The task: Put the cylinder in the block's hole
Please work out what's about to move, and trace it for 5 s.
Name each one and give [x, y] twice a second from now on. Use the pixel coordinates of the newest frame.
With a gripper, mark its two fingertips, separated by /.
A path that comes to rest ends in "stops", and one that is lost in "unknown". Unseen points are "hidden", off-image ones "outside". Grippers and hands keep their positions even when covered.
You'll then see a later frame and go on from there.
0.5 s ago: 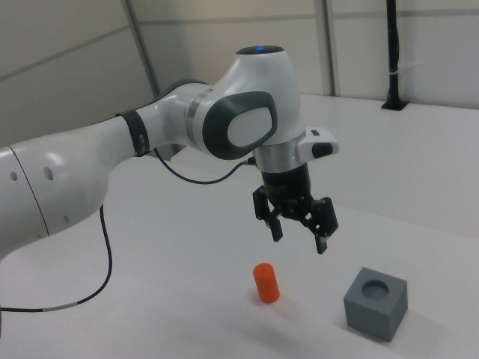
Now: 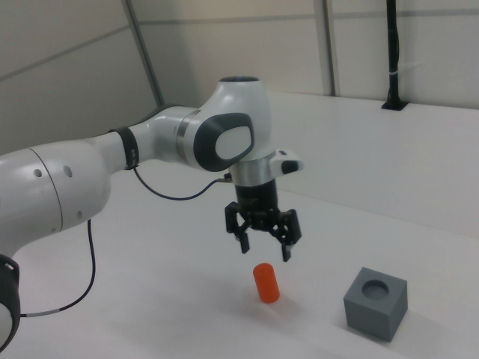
orange cylinder: [266, 283] [267, 283] [268, 283] [278, 282] [324, 277] [370, 272] [376, 274] [371, 277] [369, 279] [371, 279] [374, 279]
gripper: [285, 260]/[247, 253] [280, 269]/[245, 266] [283, 280]/[252, 280] [276, 281]/[257, 280] [319, 254]/[299, 248] [386, 273]/[364, 263] [385, 277]/[363, 267] [379, 284]/[358, 274] [375, 285]/[354, 275] [384, 270]/[345, 254] [339, 249]/[301, 233]

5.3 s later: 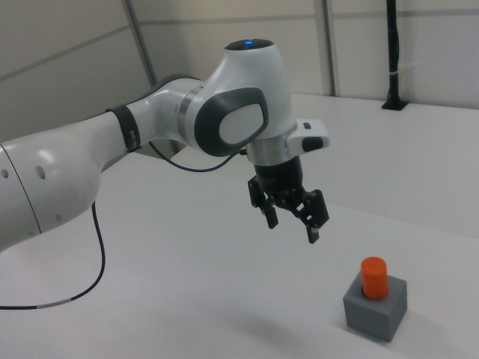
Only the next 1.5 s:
gripper: [314, 240]/[277, 227] [302, 236]/[265, 225] [292, 237]/[255, 226] [290, 240]/[253, 229]

